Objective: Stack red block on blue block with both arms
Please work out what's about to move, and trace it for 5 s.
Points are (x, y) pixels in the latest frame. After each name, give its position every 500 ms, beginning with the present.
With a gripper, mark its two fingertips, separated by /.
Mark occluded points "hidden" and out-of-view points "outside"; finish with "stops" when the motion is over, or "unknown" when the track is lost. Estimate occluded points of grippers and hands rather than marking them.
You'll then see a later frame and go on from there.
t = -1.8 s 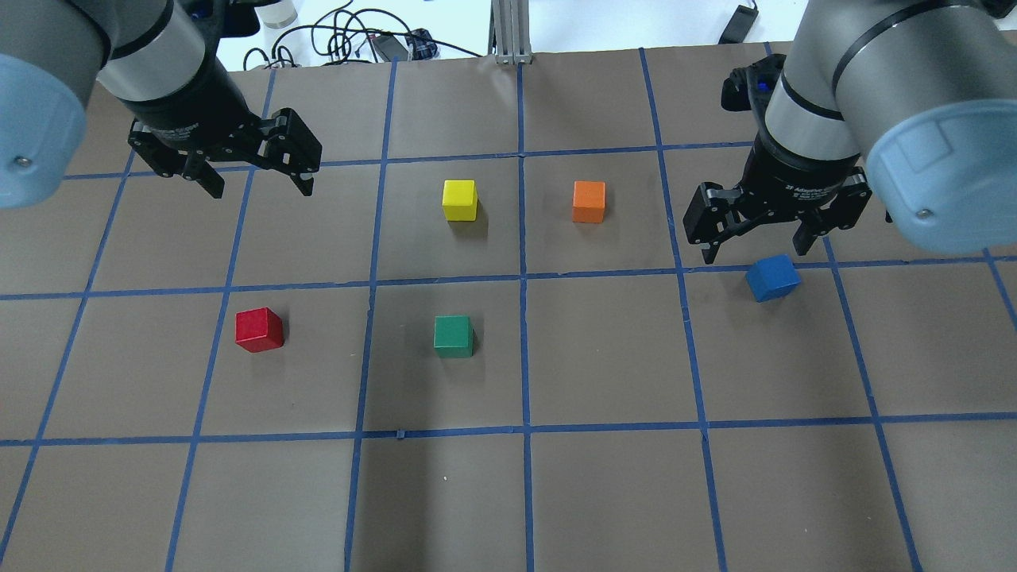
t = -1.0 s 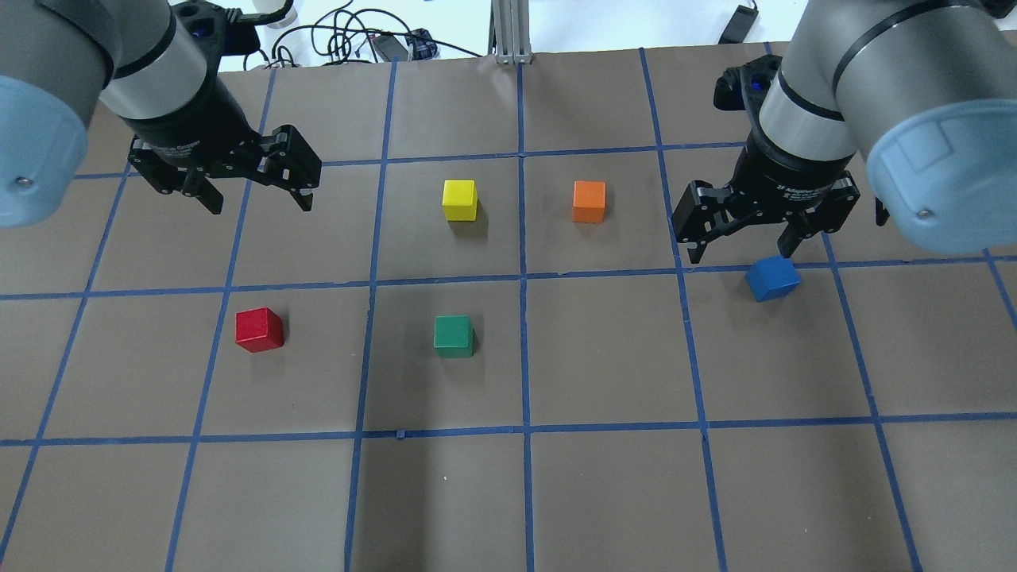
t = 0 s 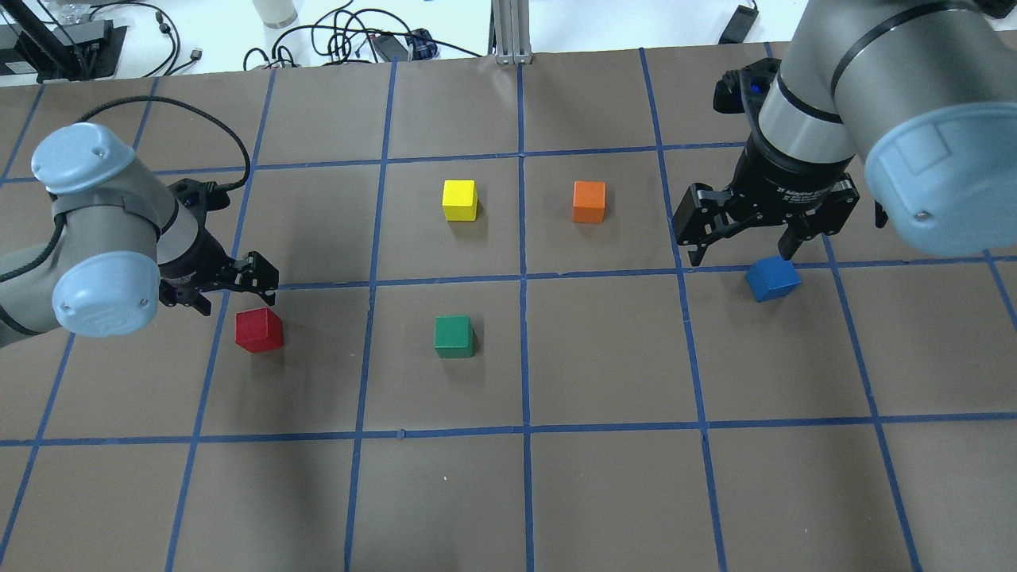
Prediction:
red block: (259, 329) (258, 328) (266, 321) (375, 259) (486, 225) (529, 233) (524, 257) (512, 269) stops
robot's left gripper: (211, 309)/(270, 299) (229, 325)/(276, 317) (248, 316)/(280, 311) (359, 242)/(392, 240) (476, 212)/(509, 210) (512, 223)/(545, 222) (508, 247)/(540, 248) (493, 259)/(526, 261) (470, 215)/(526, 214) (323, 136)/(391, 137) (177, 106)/(261, 108)

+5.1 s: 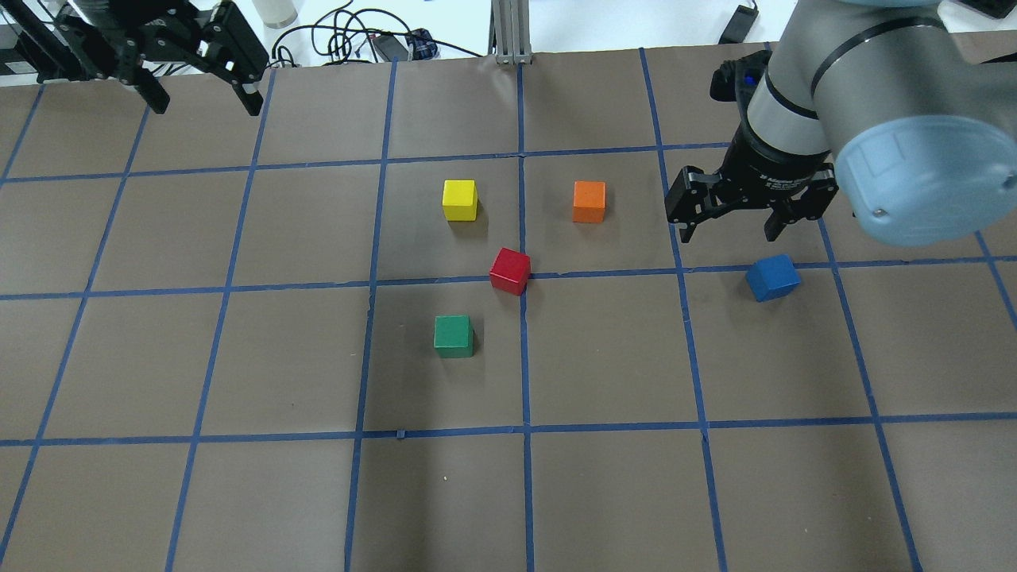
red block: (510, 270) (510, 270) (510, 270) (510, 270) (510, 270) (510, 270) (510, 270) (509, 272) (502, 268) (505, 256) (568, 216)
robot's left gripper: (170, 110)/(256, 111) (172, 171)/(261, 170) (180, 196)/(267, 196) (183, 203)/(270, 202) (184, 204)/(270, 203) (185, 204)/(272, 203) (189, 210)/(274, 210) stops
robot's right gripper: (687, 236)/(765, 235) (663, 212)/(737, 217) (609, 201)/(678, 209) (550, 203)/(615, 216) (514, 217)/(574, 235) (501, 236)/(557, 256) (482, 257)/(536, 276) (483, 266)/(533, 284) (487, 260)/(520, 273) (492, 250)/(524, 262) (547, 207)/(582, 218)

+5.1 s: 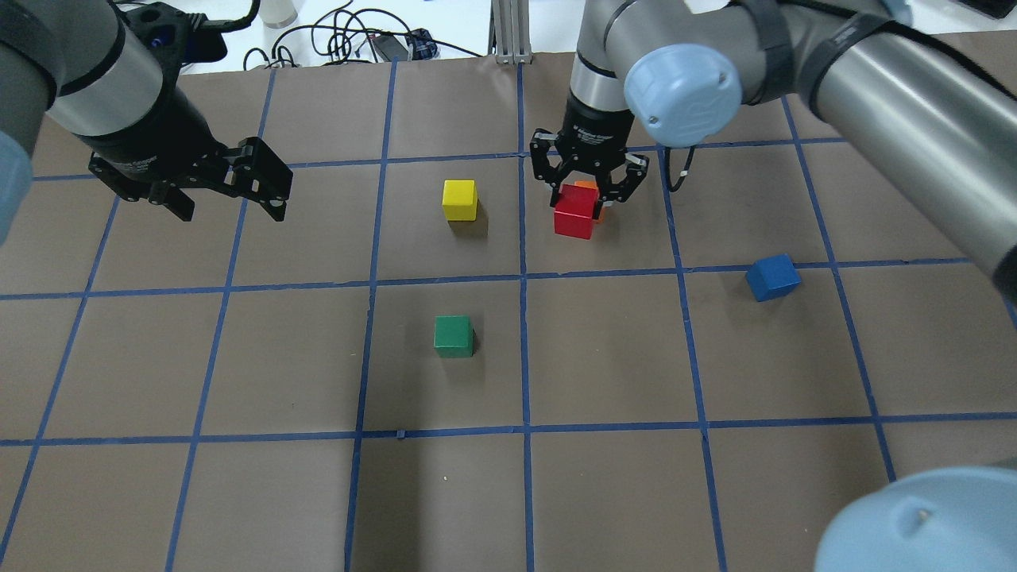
red block: (575, 211) (693, 201) (764, 214) (802, 226) (798, 235) (793, 244) (788, 253) (788, 255) stops
robot's right gripper: (557, 205)/(594, 215) (674, 195)/(716, 199) (750, 210)/(789, 209) (789, 223)/(824, 217) (790, 232)/(823, 226) (781, 240)/(814, 235) (777, 249)/(809, 245) (775, 255)/(807, 250) (775, 256)/(807, 252) (775, 259)/(807, 255) (771, 253)/(826, 245)

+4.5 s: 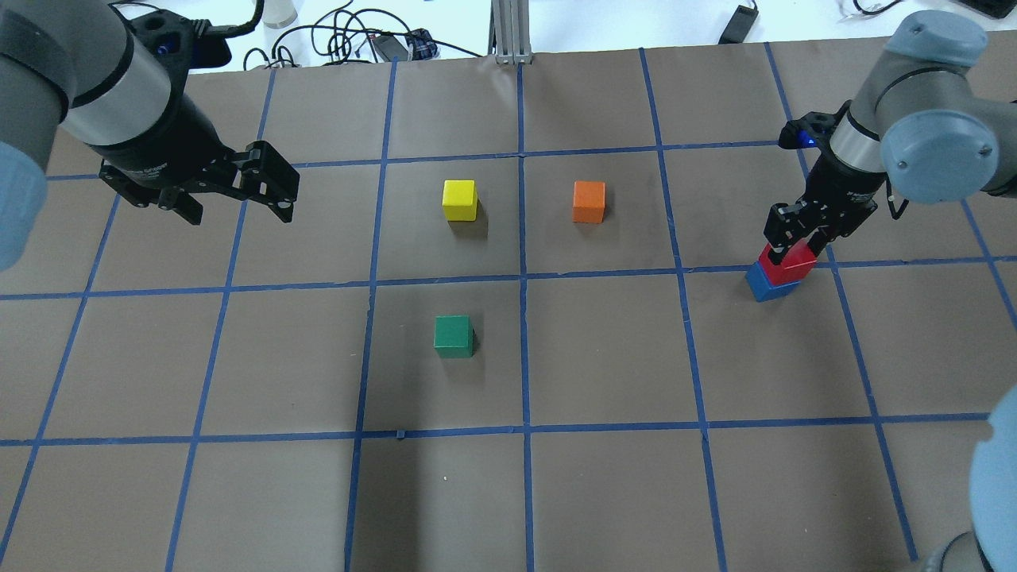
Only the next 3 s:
robot's right gripper: (775, 259)/(807, 254) (771, 252)/(826, 245) (787, 215)/(849, 210) (728, 196)/(802, 193) (692, 197)/(775, 197) (694, 205)/(779, 212) (693, 213)/(778, 220)

